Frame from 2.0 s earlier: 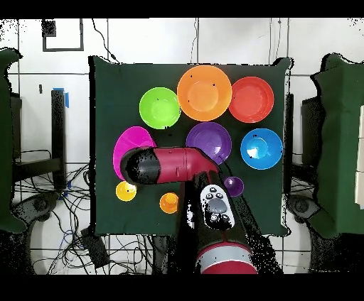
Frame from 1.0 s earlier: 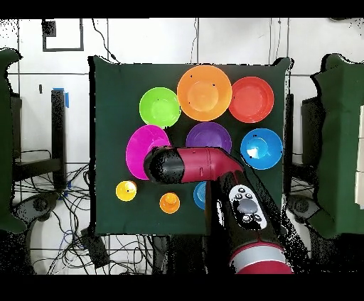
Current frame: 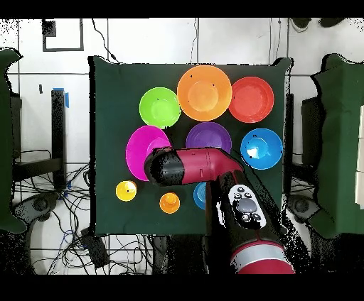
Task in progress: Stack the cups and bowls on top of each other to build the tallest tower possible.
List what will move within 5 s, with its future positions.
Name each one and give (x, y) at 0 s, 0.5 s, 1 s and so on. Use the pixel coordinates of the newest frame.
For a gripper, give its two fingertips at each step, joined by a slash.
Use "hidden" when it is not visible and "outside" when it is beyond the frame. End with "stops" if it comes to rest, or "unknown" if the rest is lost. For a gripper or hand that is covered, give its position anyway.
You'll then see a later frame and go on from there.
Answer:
gripper: (171, 154)/(171, 154) (171, 157)/(171, 157) (170, 159)/(170, 159) (170, 160)/(170, 160) (170, 160)/(170, 160) (170, 159)/(170, 159) (173, 156)/(173, 156) (177, 154)/(177, 154) (177, 150)/(177, 150) (179, 146)/(179, 146) (181, 146)/(181, 146)

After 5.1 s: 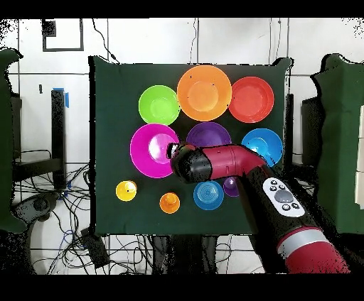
gripper: (181, 146)/(181, 146) (182, 146)/(182, 146) (182, 147)/(182, 147) (182, 147)/(182, 147) (182, 147)/(182, 147) (182, 147)/(182, 147) (178, 146)/(187, 147) (179, 146)/(190, 147) (178, 144)/(189, 146) (177, 145)/(188, 146) (177, 148)/(188, 150)

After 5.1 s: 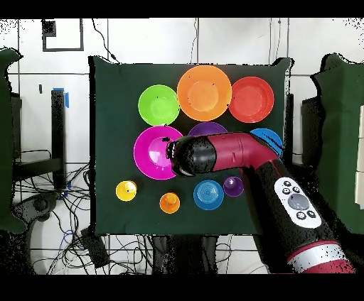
gripper: (178, 149)/(189, 151) (175, 136)/(187, 137) (164, 119)/(176, 120) (163, 119)/(174, 120) (162, 120)/(173, 121) (160, 114)/(171, 115) (163, 108)/(173, 109) (164, 108)/(175, 110) (163, 111)/(173, 113) (163, 113)/(174, 114) (169, 110)/(181, 112)

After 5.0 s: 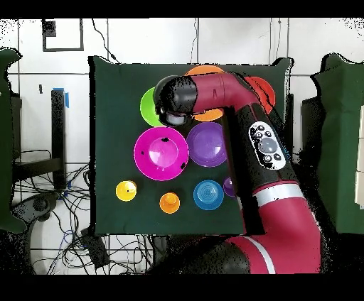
gripper: (169, 110)/(181, 112) (171, 107)/(182, 109) (170, 105)/(181, 107) (170, 105)/(181, 107) (171, 104)/(182, 106) (174, 101)/(185, 103) (177, 93)/(188, 95) (174, 87)/(185, 89) (169, 92)/(180, 94) stops

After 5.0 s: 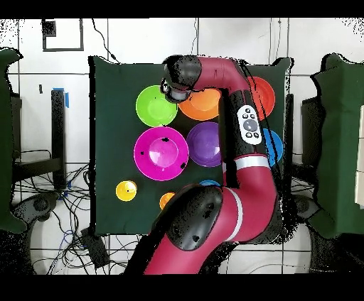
green bowl: (156, 106) (157, 81) (158, 81) (158, 81) (157, 81) (153, 79) stops
large orange bowl: (204, 93) (201, 96) (202, 96) (202, 95) (200, 95) (193, 92) (193, 93) (194, 94) (195, 101) (194, 103) (187, 115)
gripper: (169, 91)/(180, 94) (176, 88)/(178, 89) (176, 88)/(178, 88) (176, 87)/(178, 87) (172, 89)/(173, 89) (171, 84)/(171, 84) (173, 86)/(173, 86) (174, 91)/(174, 91) (175, 98)/(175, 98) (168, 100)/(168, 100) (159, 117)/(159, 117)

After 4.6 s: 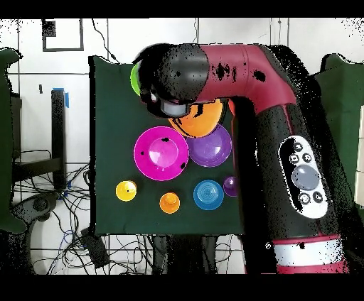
large orange bowl: (194, 103) (186, 119) (181, 131) (179, 138) (177, 144) (176, 153) (176, 158) (176, 164) (178, 170) (183, 175) (186, 181)
gripper: (169, 98)/(169, 98) (160, 115)/(160, 115) (155, 130)/(155, 130) (155, 138)/(155, 138) (152, 145)/(152, 145) (151, 155)/(151, 155) (153, 162)/(153, 162) (153, 168)/(153, 168) (154, 175)/(154, 175) (160, 179)/(160, 179) (160, 183)/(160, 183)

